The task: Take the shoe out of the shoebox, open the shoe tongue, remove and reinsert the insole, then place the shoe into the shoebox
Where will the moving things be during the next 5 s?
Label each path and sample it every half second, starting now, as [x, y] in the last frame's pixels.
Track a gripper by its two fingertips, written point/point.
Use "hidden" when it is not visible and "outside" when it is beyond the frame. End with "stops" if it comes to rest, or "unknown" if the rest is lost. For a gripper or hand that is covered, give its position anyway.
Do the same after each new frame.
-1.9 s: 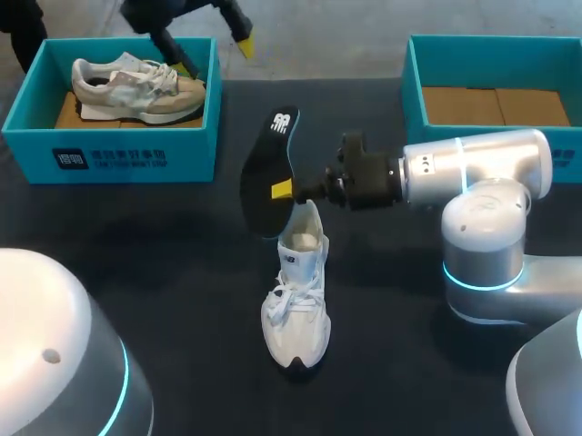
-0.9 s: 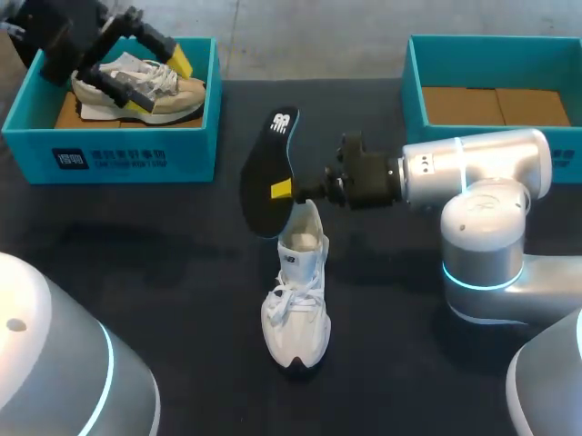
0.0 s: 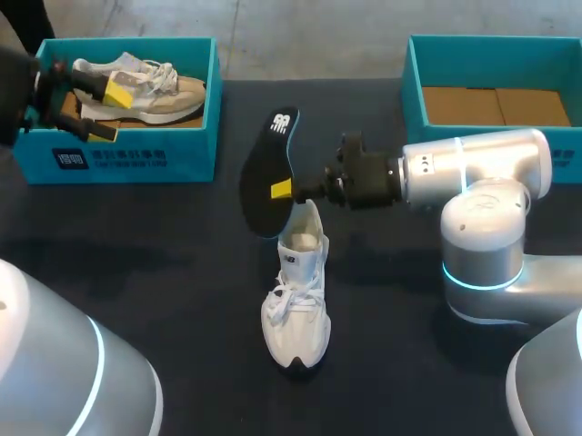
black insole: [268, 175] [268, 175] [268, 175] [268, 175] [269, 175] [282, 161] [294, 155] [301, 155] [300, 154] [298, 152] [301, 160]
robot's right gripper: [272, 193]/[272, 194] [272, 193]/[272, 194] [272, 193]/[272, 194] [272, 193]/[272, 194] [272, 193]/[272, 194] [285, 185]/[285, 185] [298, 178]/[298, 178] [302, 186]/[303, 186] [303, 187]/[303, 187] [301, 188]/[301, 187] [300, 195]/[300, 195]

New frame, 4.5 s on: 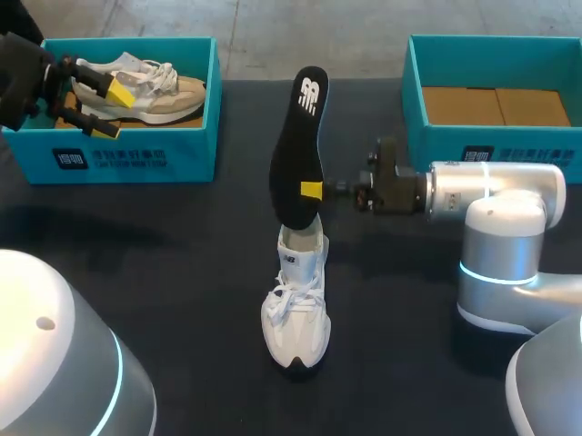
black insole: [298, 152] [301, 160] [303, 168] [306, 176] [305, 182] [305, 189] [304, 195] [302, 202] stops
robot's right gripper: [301, 188]/[301, 187] [300, 195]/[300, 195] [303, 200]/[303, 199] [308, 209]/[308, 208] [307, 218]/[307, 218] [306, 222]/[306, 222] [305, 227]/[305, 227] [303, 237]/[303, 236] [299, 247]/[299, 247] stops

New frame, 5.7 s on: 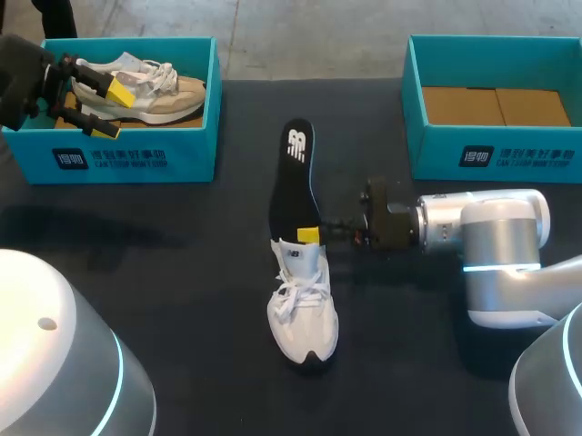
robot's right gripper: [298, 236]/[299, 230] [300, 231]/[301, 226] [301, 234]/[301, 233] [300, 241]/[300, 240] [298, 244]/[298, 244] [300, 245]/[299, 238] [301, 238]/[301, 230] [301, 229]/[302, 222] [301, 230]/[301, 229] [302, 236]/[303, 236] [302, 240]/[303, 231]

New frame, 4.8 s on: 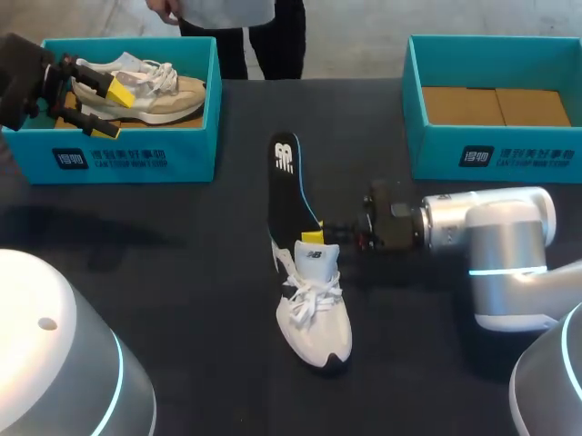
black insole: [292, 209] [291, 208] [291, 205] [291, 203] [290, 201] [288, 203] [295, 202] [299, 213] [300, 217] stops
robot's right gripper: [302, 238]/[302, 235] [302, 238]/[304, 221] [302, 231]/[306, 216] [297, 214]/[300, 207] [297, 214]/[300, 210] [297, 217]/[297, 216] [301, 216]/[301, 216] [307, 226]/[308, 226] [308, 230]/[308, 230] [310, 235]/[310, 235] [306, 229]/[306, 228]

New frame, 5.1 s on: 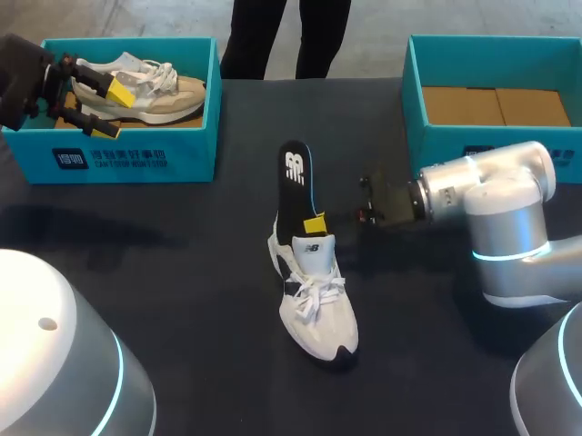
black insole: [301, 218] [300, 219] [293, 214] [296, 217] [296, 223] [299, 229] [300, 232] [301, 231] [302, 230] [300, 229] [303, 236]
robot's right gripper: [306, 227]/[307, 226] [300, 229]/[303, 227] [296, 226]/[297, 226] [298, 226]/[298, 226] [301, 232]/[301, 232] [303, 240]/[303, 240] [303, 246]/[303, 245] [302, 238]/[302, 234] [291, 225]/[295, 221] [290, 228]/[290, 228] [290, 228]/[290, 227]

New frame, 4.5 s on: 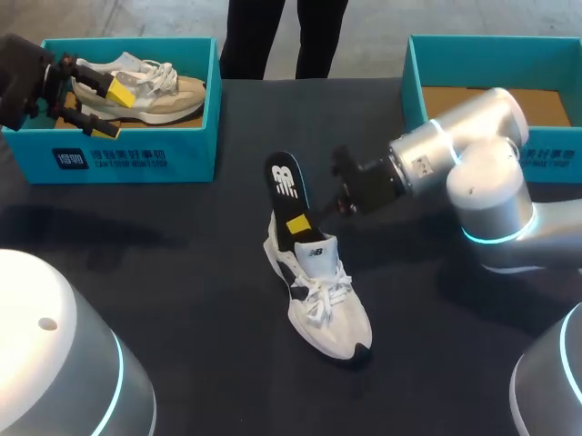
black insole: [300, 229] [303, 236] [305, 243] [310, 240] [316, 232] [315, 235] [313, 237] [312, 240] [312, 243] [313, 246] [314, 249]
white sneaker: [316, 283] [318, 284] [319, 285] [325, 279] [334, 269] [333, 272] [332, 275] stops
robot's right gripper: [290, 228]/[290, 228] [290, 228]/[290, 227] [297, 240]/[297, 239] [297, 246]/[297, 245] [295, 234]/[296, 227] [290, 238]/[293, 228] [281, 236]/[287, 224] [292, 226]/[298, 216] [294, 219]/[299, 214] [297, 219]/[297, 218] [299, 224]/[299, 224]

